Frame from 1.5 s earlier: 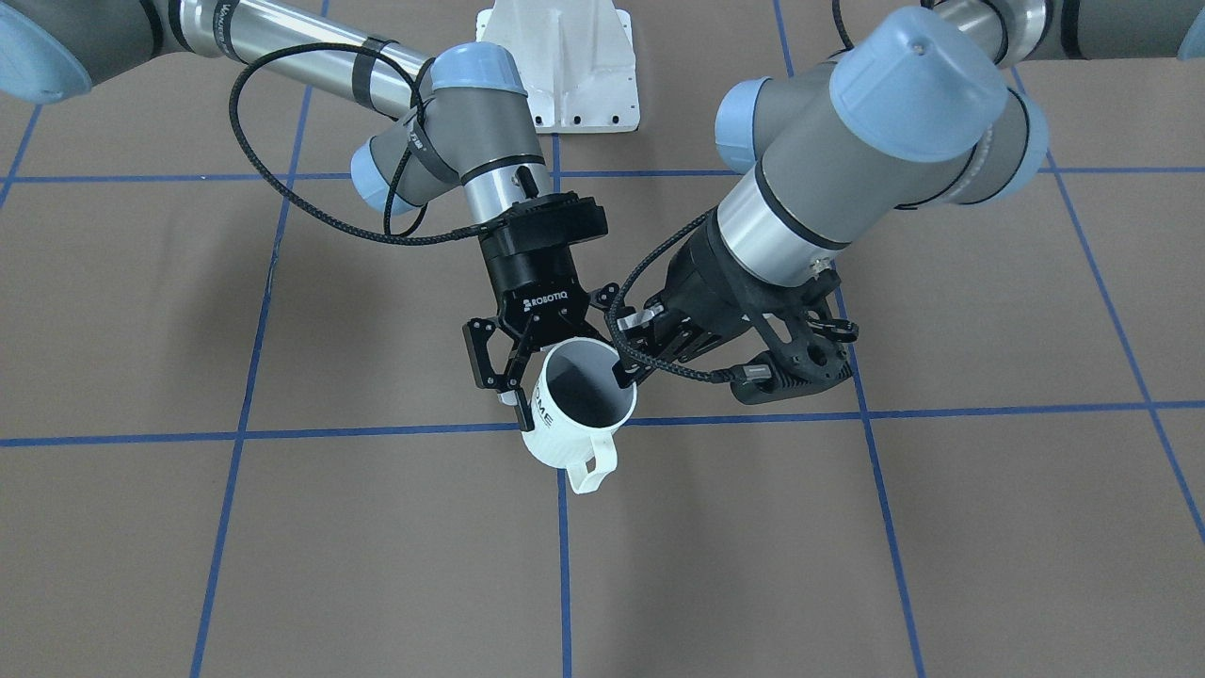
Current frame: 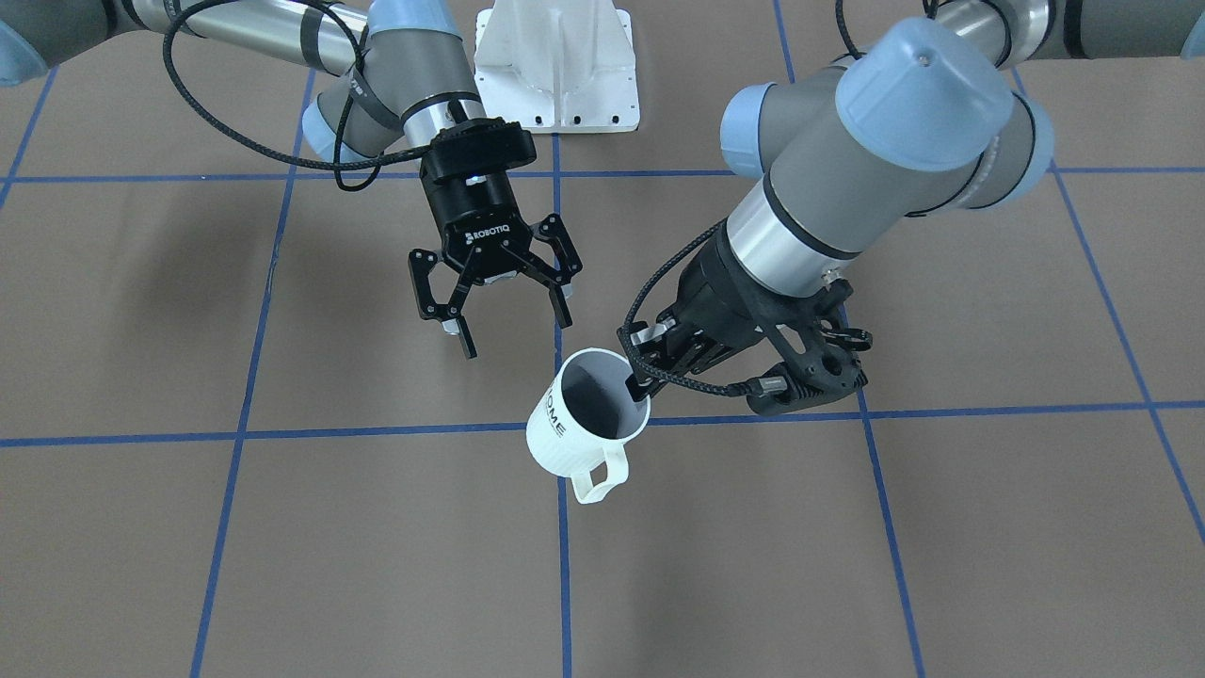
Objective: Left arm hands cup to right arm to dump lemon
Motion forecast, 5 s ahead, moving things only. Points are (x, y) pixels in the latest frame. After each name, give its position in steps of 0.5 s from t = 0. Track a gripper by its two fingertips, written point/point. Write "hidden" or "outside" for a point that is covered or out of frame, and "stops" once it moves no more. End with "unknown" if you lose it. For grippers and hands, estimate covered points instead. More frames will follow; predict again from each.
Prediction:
white mug: (587, 420) (665, 442) (742, 465) (841, 427) (934, 364) (976, 334) (990, 326) stops
robot's left gripper: (636, 392)/(632, 393) (660, 409)/(656, 409) (771, 439)/(767, 440) (907, 392)/(904, 392) (990, 338)/(987, 338) (1029, 308)/(1026, 307) (1034, 299)/(1027, 299) (1057, 303)/(1019, 298) outside/(1148, 283) outside outside
robot's right gripper: (564, 332)/(476, 360) (539, 334)/(447, 363) (484, 338)/(389, 372) (399, 383)/(298, 416) (295, 413)/(188, 445) (161, 409)/(49, 434) (78, 409)/outside (43, 402)/outside outside outside outside

